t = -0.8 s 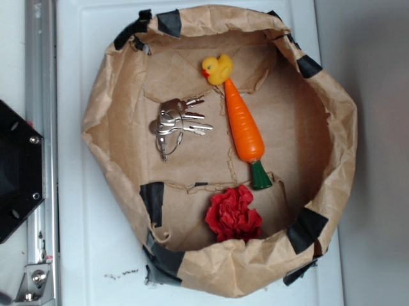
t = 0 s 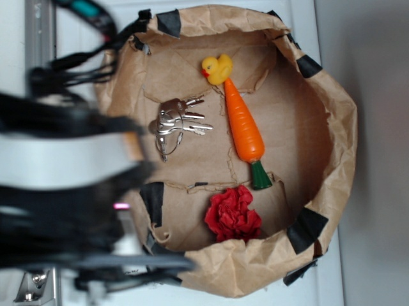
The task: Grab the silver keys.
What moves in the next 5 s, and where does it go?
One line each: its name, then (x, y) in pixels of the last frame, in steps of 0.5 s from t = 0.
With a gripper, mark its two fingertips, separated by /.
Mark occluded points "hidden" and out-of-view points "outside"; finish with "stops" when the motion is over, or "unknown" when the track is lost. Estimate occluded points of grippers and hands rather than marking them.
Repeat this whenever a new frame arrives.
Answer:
robot's right gripper: (104, 144)/(124, 232) (169, 118)/(214, 181) (160, 109)/(209, 155) (158, 105)/(206, 149) (158, 105)/(207, 149) (160, 125)/(202, 166) (165, 127)/(206, 169) (169, 123)/(210, 163) (173, 128)/(197, 152) (171, 134)/(181, 144) (162, 130)/(173, 141)

